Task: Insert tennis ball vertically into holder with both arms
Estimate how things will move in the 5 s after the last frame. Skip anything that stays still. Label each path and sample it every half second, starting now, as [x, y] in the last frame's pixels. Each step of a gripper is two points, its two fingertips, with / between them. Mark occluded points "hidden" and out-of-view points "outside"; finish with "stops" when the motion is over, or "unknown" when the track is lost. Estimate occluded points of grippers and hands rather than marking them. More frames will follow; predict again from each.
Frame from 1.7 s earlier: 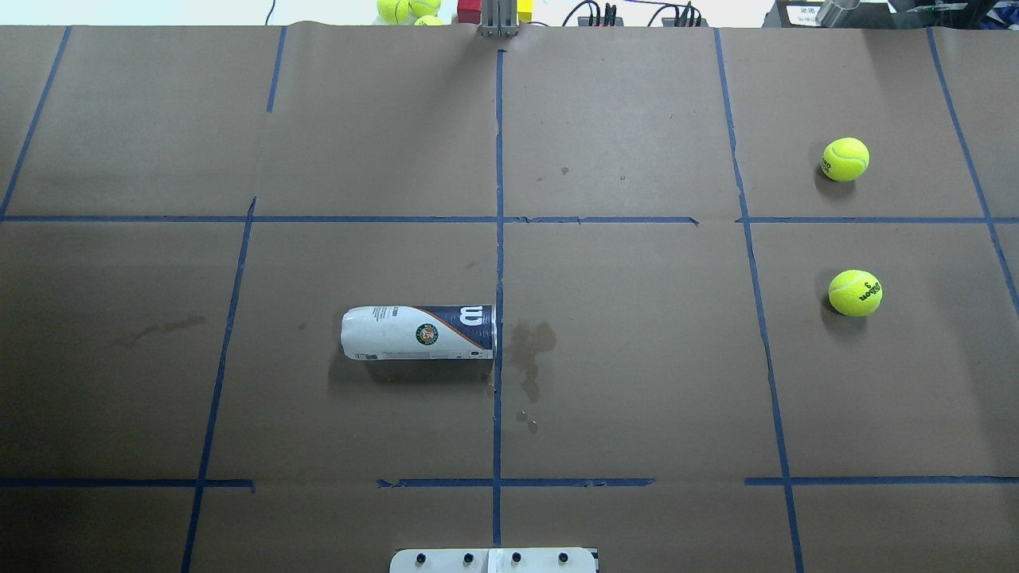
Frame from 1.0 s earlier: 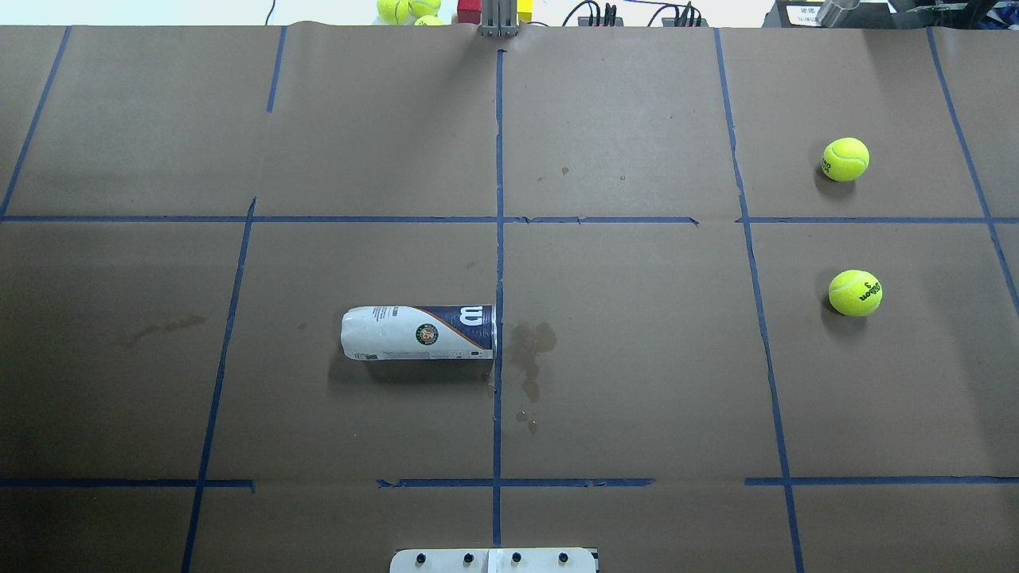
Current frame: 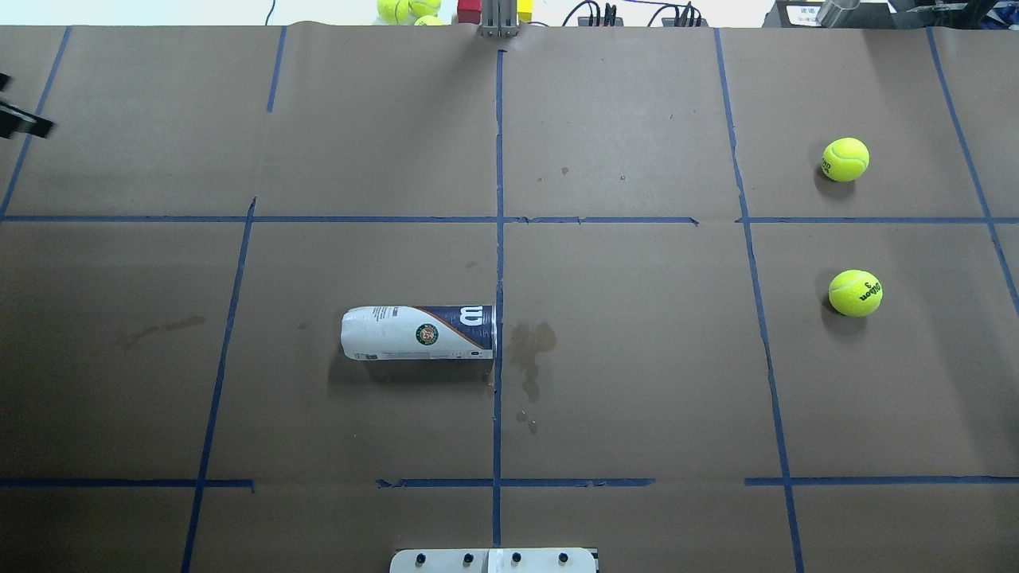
robot's left gripper: outside/[38, 109] [222, 95]/[245, 153] [358, 152]/[379, 217] [424, 210]/[444, 276] [452, 260]/[464, 329] [464, 277]/[470, 343] [477, 284]/[480, 348] [477, 295]/[479, 358] stops

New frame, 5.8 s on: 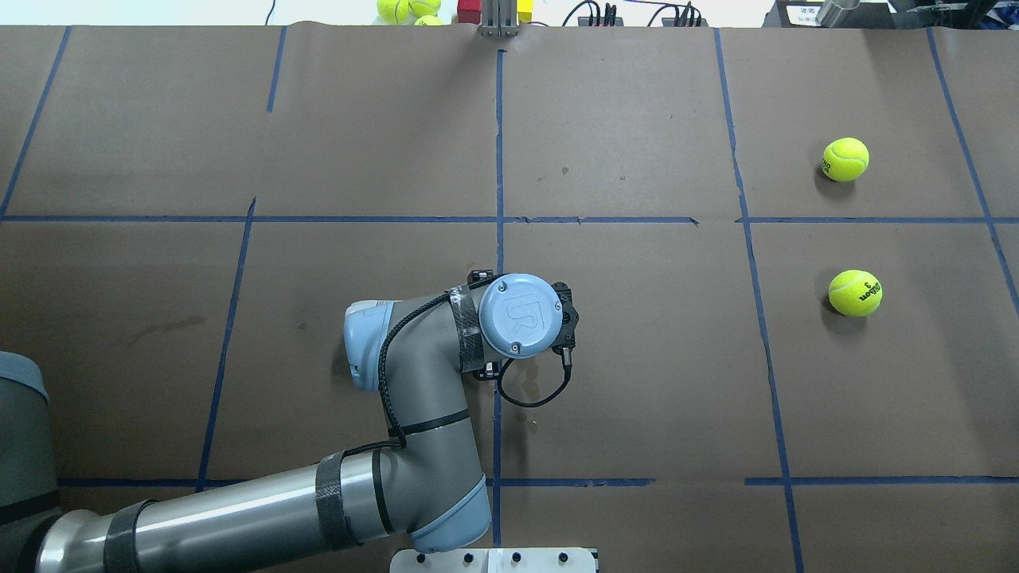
Wilson tennis ball can: [422, 329] [472, 295] [522, 261] [534, 233] [523, 209] [513, 222] [502, 239] [492, 256] stops
robot's left gripper: [486, 296]/[487, 344] [530, 252]/[535, 307] [587, 197]/[608, 260] [586, 161]/[621, 223] [547, 147]/[586, 207] [505, 170]/[539, 221] [498, 202]/[530, 249] [497, 211]/[529, 257] stops
robot's right gripper: outside outside outside outside outside outside outside outside outside [957, 209]/[1017, 195] [883, 231]/[940, 216]

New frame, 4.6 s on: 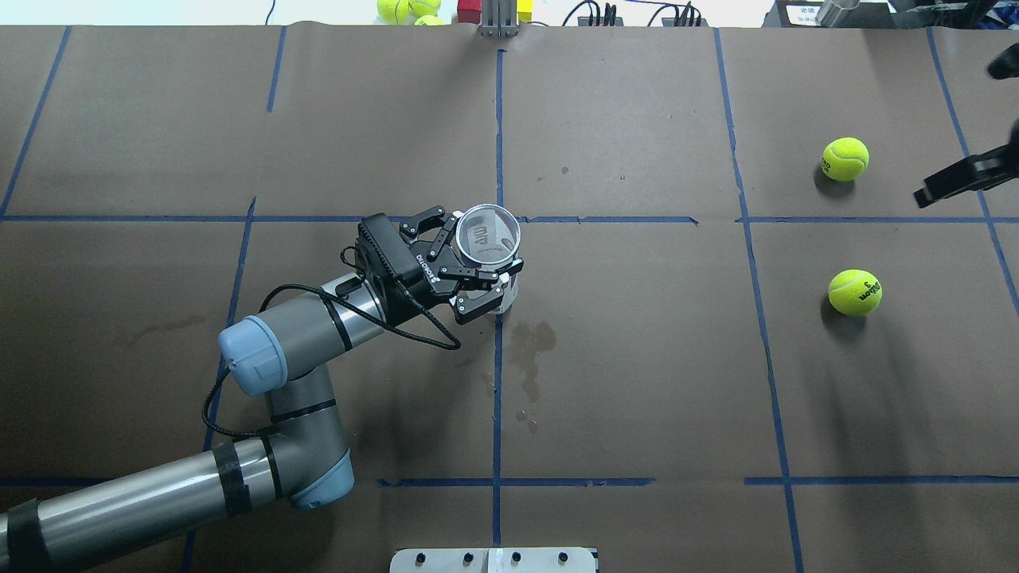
yellow tennis ball: [855, 293] [855, 293] [855, 293] [855, 293] [855, 293] [845, 287] [791, 256] [709, 210] [602, 181] [510, 186] [495, 214]
robot's right gripper: [938, 212]/[999, 196] [875, 237]/[932, 223] [856, 273]/[909, 258] [846, 296]/[898, 279] [838, 312]/[888, 295] [828, 302]/[863, 288] [786, 269]/[824, 258] [686, 215]/[737, 212] [545, 172]/[601, 179] [478, 178]/[535, 187] [467, 213]/[522, 219]

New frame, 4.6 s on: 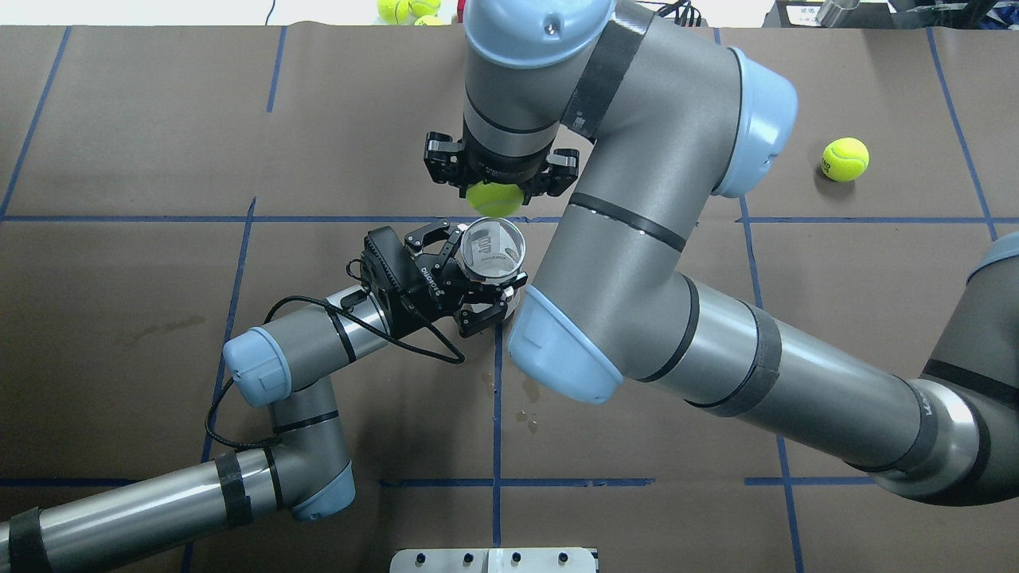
yellow tennis ball: [495, 188] [495, 220] [495, 252] [495, 285] stops
robot's right gripper: [476, 184]/[532, 192] [466, 218]/[521, 224] [470, 226]/[529, 233] [459, 224]/[538, 233] [497, 196]/[580, 201] [648, 126]/[728, 118] [806, 98]/[875, 77] [853, 115]/[907, 94] [860, 155]/[908, 133] [847, 176]/[894, 153] [845, 187]/[892, 162]

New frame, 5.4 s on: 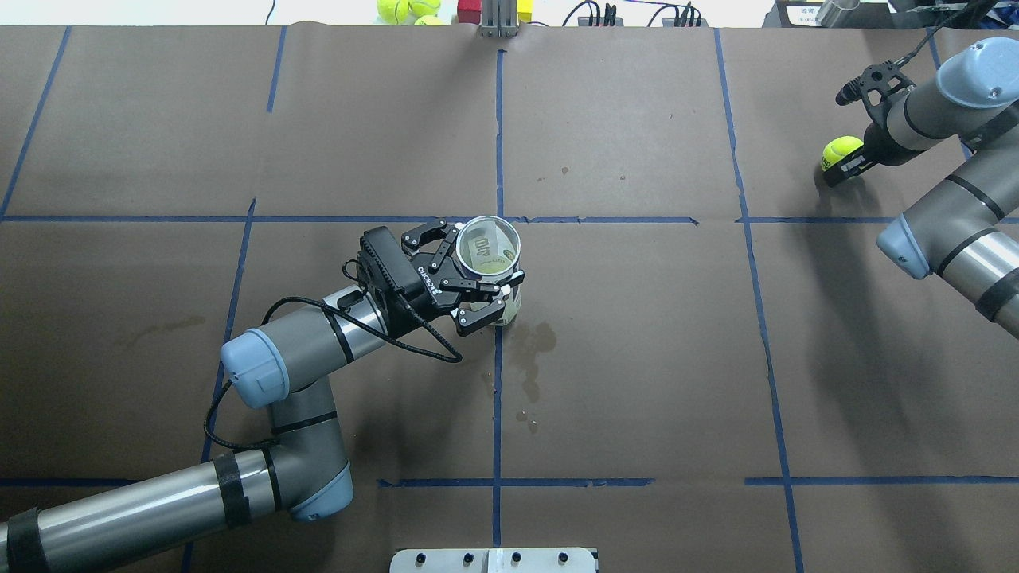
yellow tennis ball: [844, 158] [820, 128] [770, 115] [681, 137] [586, 176] [553, 187] [521, 197] [497, 210] [496, 235] [495, 259] [496, 272]
robot's right gripper: [845, 184]/[883, 164] [830, 153]/[861, 136] [777, 134]/[811, 122] [681, 161]/[723, 152] [568, 202]/[617, 196] [503, 238]/[555, 233] [486, 236]/[539, 231] [477, 235]/[536, 229] [467, 237]/[547, 228] [474, 228]/[557, 219] [533, 199]/[613, 192]

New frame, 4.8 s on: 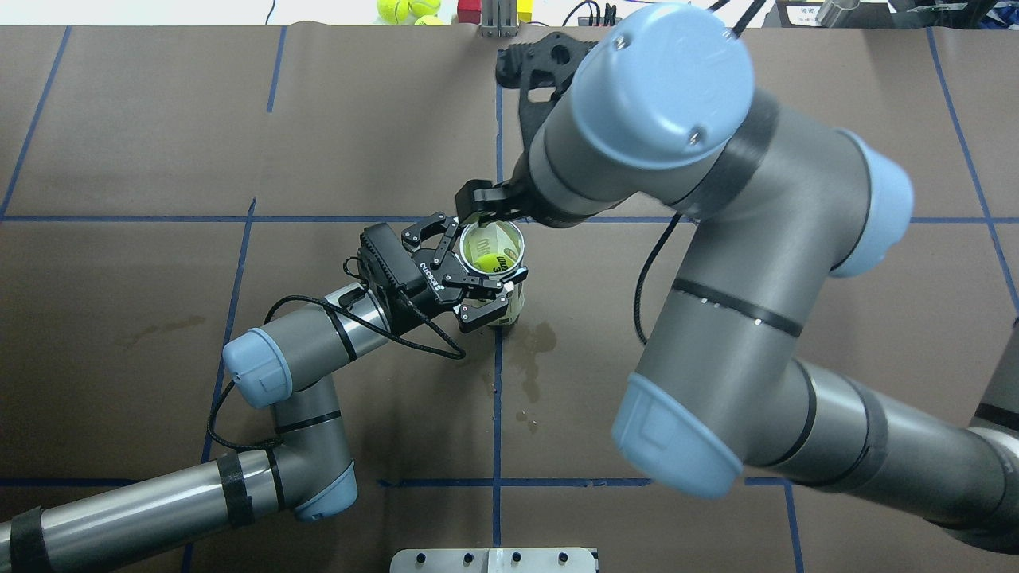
robot's left gripper: [497, 217]/[534, 269] [489, 203]/[530, 256] [492, 193]/[534, 248] [497, 170]/[543, 229] [511, 133]/[567, 196] [482, 90]/[543, 157] [416, 55]/[472, 121] [348, 31]/[398, 101] [308, 29]/[350, 103] outside/[273, 75] outside/[121, 35]
robot's right gripper: [500, 212]/[582, 205] [565, 188]/[643, 179] [605, 165]/[682, 154] [670, 148]/[747, 131] [800, 129]/[871, 101] [944, 138]/[1006, 101] outside outside outside outside outside

